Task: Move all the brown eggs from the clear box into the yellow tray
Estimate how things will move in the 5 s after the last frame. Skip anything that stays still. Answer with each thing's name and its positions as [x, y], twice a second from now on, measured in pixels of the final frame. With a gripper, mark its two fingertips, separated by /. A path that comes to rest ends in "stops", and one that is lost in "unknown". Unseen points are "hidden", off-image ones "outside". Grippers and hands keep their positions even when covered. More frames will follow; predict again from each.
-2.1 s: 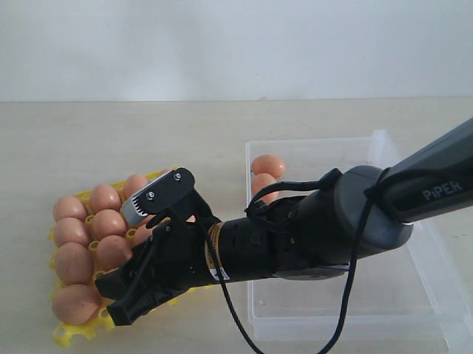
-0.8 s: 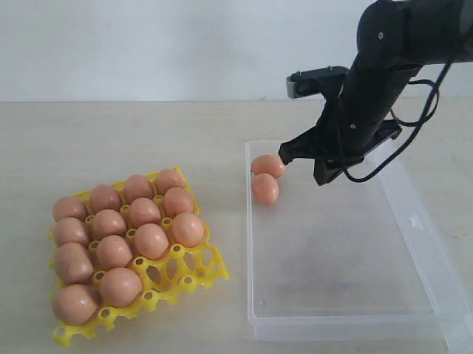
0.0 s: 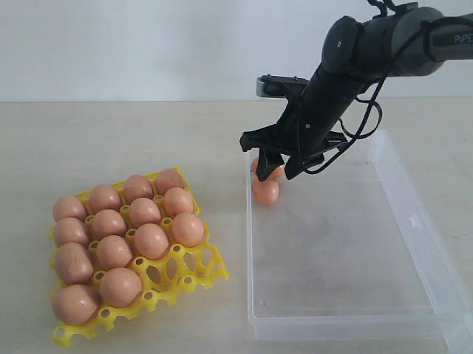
brown egg: [265, 189] [271, 190] [271, 189] [312, 162] [358, 99] [340, 81] [336, 75] [238, 69] [74, 63] [177, 195] [170, 186]
robot's right gripper: [258, 177]/[284, 175] [253, 191]/[276, 191] [253, 188]/[276, 189] [321, 198]/[349, 202] [330, 86]/[364, 85] [312, 54]/[342, 57] [310, 63]/[340, 64] outside [32, 57]/[67, 59] [148, 197]/[169, 189] [134, 209]/[157, 191]

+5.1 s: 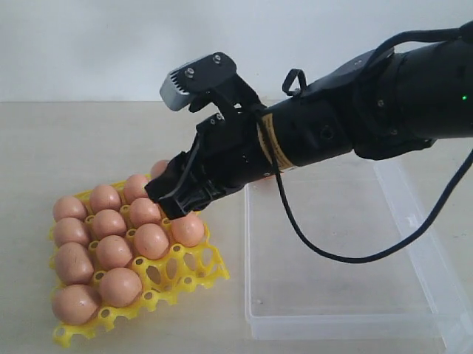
brown egg: [169, 183] hidden hidden [284, 180] [194, 122] hidden hidden [356, 22] hidden [219, 26] [201, 143]
robot's right gripper: [148, 192]/[171, 172] [201, 136]/[230, 129] [251, 101]/[263, 67] [247, 200]/[269, 189] [168, 99]/[186, 101] [132, 215]/[154, 187] [166, 190]/[187, 161] [387, 50]/[424, 28] outside outside [192, 139]/[214, 139]

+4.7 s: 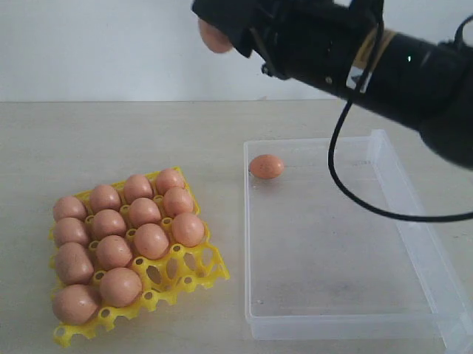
brown egg: [219, 26] [190, 221] [148, 251] [147, 253] [151, 259] [156, 264] [161, 269] stops
robot's right gripper: [200, 1]/[225, 16] [170, 219]/[189, 207] [105, 278]/[128, 255] [122, 259]/[146, 238] [128, 267]/[151, 245] [125, 268]/[153, 243] [148, 163]/[183, 143] [294, 136]/[323, 124] [276, 168]/[278, 145] [266, 186]/[262, 162] [257, 165]/[257, 140]

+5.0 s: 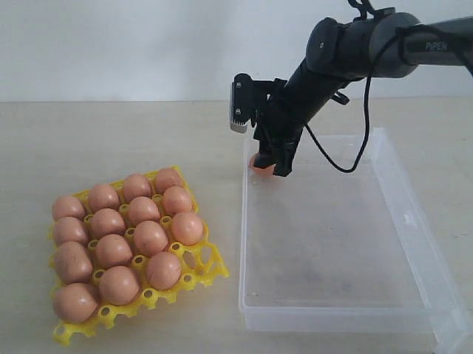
brown egg: [265, 164] [261, 165] [258, 167] [255, 168] [256, 167] [256, 166] [271, 64] hidden hidden hidden hidden
clear plastic box: [339, 235] [337, 234] [334, 234] [332, 233] [330, 232] stops
robot's right gripper: [257, 165]/[257, 140] [254, 171]/[257, 147] [274, 181]/[278, 158] [242, 168]/[258, 153] [241, 179]/[259, 171] [240, 178]/[259, 172] [243, 118]/[264, 111] outside outside outside [178, 148]/[191, 153]

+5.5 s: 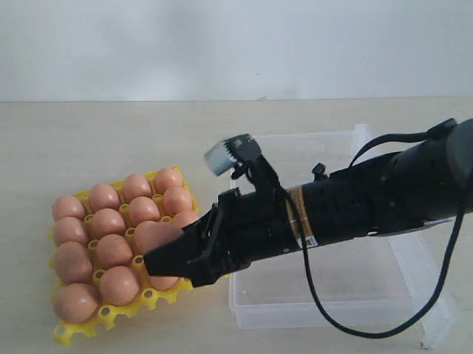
brown egg: [165, 249] [191, 226] [194, 240] [196, 246] [197, 253] [198, 256] stops
robot's right gripper: [149, 259]/[168, 243] [173, 237]/[196, 223] [179, 247]/[202, 233] [176, 253]/[199, 239] [175, 256]/[200, 239] [174, 257]/[202, 238] [216, 168]/[220, 164] [447, 59]/[448, 58] outside outside [461, 137]/[461, 137]

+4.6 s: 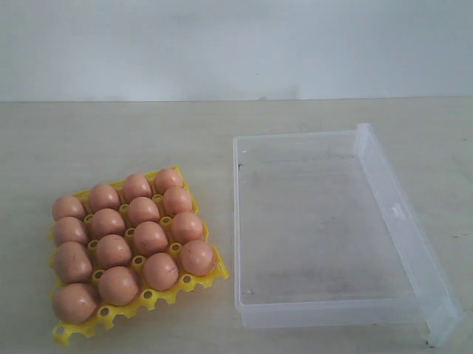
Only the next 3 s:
robot's right gripper: outside [460, 137]/[461, 137] outside outside outside stops

